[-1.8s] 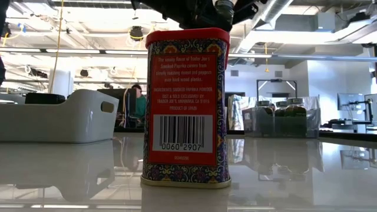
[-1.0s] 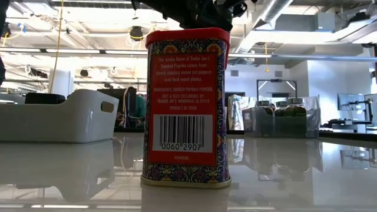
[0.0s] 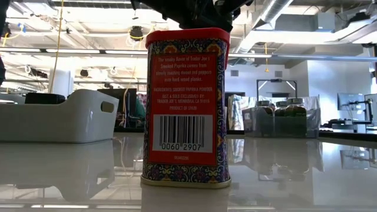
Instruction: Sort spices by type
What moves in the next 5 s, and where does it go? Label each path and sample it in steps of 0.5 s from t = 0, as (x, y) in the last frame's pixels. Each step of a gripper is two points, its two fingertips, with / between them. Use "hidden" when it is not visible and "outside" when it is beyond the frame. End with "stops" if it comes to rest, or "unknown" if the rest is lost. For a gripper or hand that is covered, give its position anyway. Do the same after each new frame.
glass spice jar with green label: (221, 19) (234, 29) (263, 31) (288, 52) (294, 63) (308, 67) (304, 66) (302, 67) (302, 66) (301, 63) (292, 67)
robot's left gripper: (220, 38)/(224, 30) (218, 39)/(225, 30) (196, 16)/(201, 7) (175, 27)/(178, 16) stops
robot's right gripper: (216, 26)/(212, 34) (224, 24)/(220, 32) (256, 26)/(253, 34) (277, 54)/(275, 59) (280, 62)/(279, 68) (294, 67)/(292, 73) (290, 66)/(288, 72) (288, 66)/(286, 72) (288, 66)/(286, 72) (291, 61)/(289, 66) (284, 65)/(282, 69)

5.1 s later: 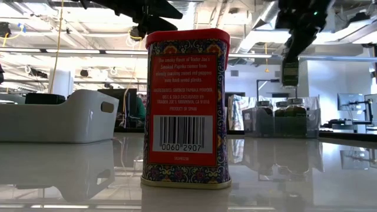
glass spice jar with green label: (290, 68) (276, 88) (278, 89) (280, 88) (282, 88) (283, 88) (279, 84) (276, 97) (276, 105) (275, 109) (275, 112)
robot's right gripper: (279, 68)/(277, 71) (266, 87)/(262, 88) (267, 87)/(263, 89) (270, 86)/(266, 89) (270, 86)/(266, 89) (271, 86)/(267, 89) (269, 83)/(265, 85) (266, 95)/(261, 97) (265, 105)/(260, 106) (264, 114)/(258, 115) (264, 116)/(258, 117)

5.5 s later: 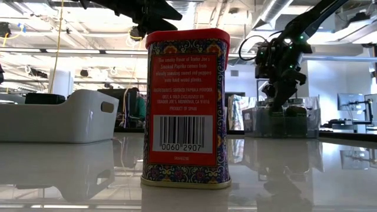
robot's left gripper: (175, 27)/(178, 17) (175, 27)/(178, 17) (175, 27)/(178, 17) (175, 27)/(178, 17) (175, 27)/(178, 17) (175, 27)/(178, 17) (175, 27)/(178, 17) (175, 27)/(178, 17) (174, 29)/(179, 16) (176, 20)/(186, 5) (198, 10)/outside
robot's right gripper: (264, 116)/(259, 118) (264, 116)/(259, 118) (265, 118)/(260, 118) (265, 118)/(260, 118) (264, 118)/(259, 118) (267, 119)/(260, 119) (268, 107)/(261, 109) (263, 75)/(265, 80) (269, 54)/(277, 64) (284, 42)/(290, 54) (301, 42)/(306, 52)

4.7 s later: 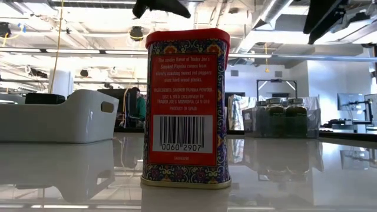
red-lidded smoked paprika tin: (187, 108) (187, 108) (187, 108) (187, 108) (187, 108) (187, 108) (187, 108) (187, 108) (187, 108) (187, 108) (206, 108)
robot's left gripper: (187, 15)/(199, 1) (207, 2)/outside outside (220, 37)/(237, 22) (241, 79)/(258, 65) (241, 82)/(265, 63) (241, 82)/(269, 59) (201, 58)/(236, 37) (175, 66)/(215, 48) (164, 68)/(210, 47) (165, 103)/(221, 82)
robot's right gripper: (295, 46)/(300, 55) (303, 40)/(309, 50) (308, 37)/(312, 48) (338, 51)/(329, 54) (355, 49)/(338, 52) (356, 49)/(339, 52) (351, 48)/(335, 51) (350, 47)/(334, 51) (346, 44)/(332, 49) stops

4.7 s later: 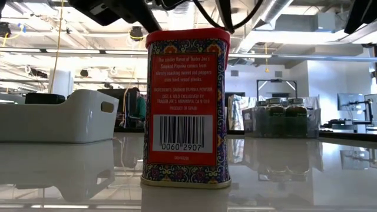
red-lidded smoked paprika tin: (187, 108) (219, 107) (178, 106) (137, 104) (129, 104) (99, 101) (125, 102) (116, 102) (69, 101) (50, 99) (50, 98)
robot's left gripper: (165, 66)/(212, 43) (180, 113)/(241, 88) (162, 94)/(225, 68) (111, 92)/(167, 80) (93, 68)/(157, 57) (38, 51)/(128, 45) (68, 45)/(163, 32) (63, 57)/(157, 45) (30, 97)/(113, 93) (61, 100)/(129, 93) outside/(95, 70)

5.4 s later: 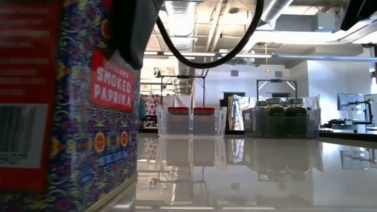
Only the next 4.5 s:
red-lidded smoked paprika tin: (50, 97) (56, 99) (110, 102) (190, 97) (194, 92) (197, 88) (193, 97) (189, 106) (188, 112) (189, 118)
robot's left gripper: (7, 90)/(101, 81) (15, 89)/(92, 83) (90, 102)/(126, 103) (177, 88)/(189, 84) (178, 75)/(180, 73) (189, 82)/(189, 81) (185, 88)/(185, 87) (180, 98)/(179, 97) (181, 109)/(180, 108) (182, 108)/(181, 108)
robot's right gripper: (342, 39)/(328, 46) (342, 38)/(327, 45) (346, 48)/(330, 49) (311, 56)/(311, 57) (290, 63)/(299, 65) (286, 62)/(296, 65) stops

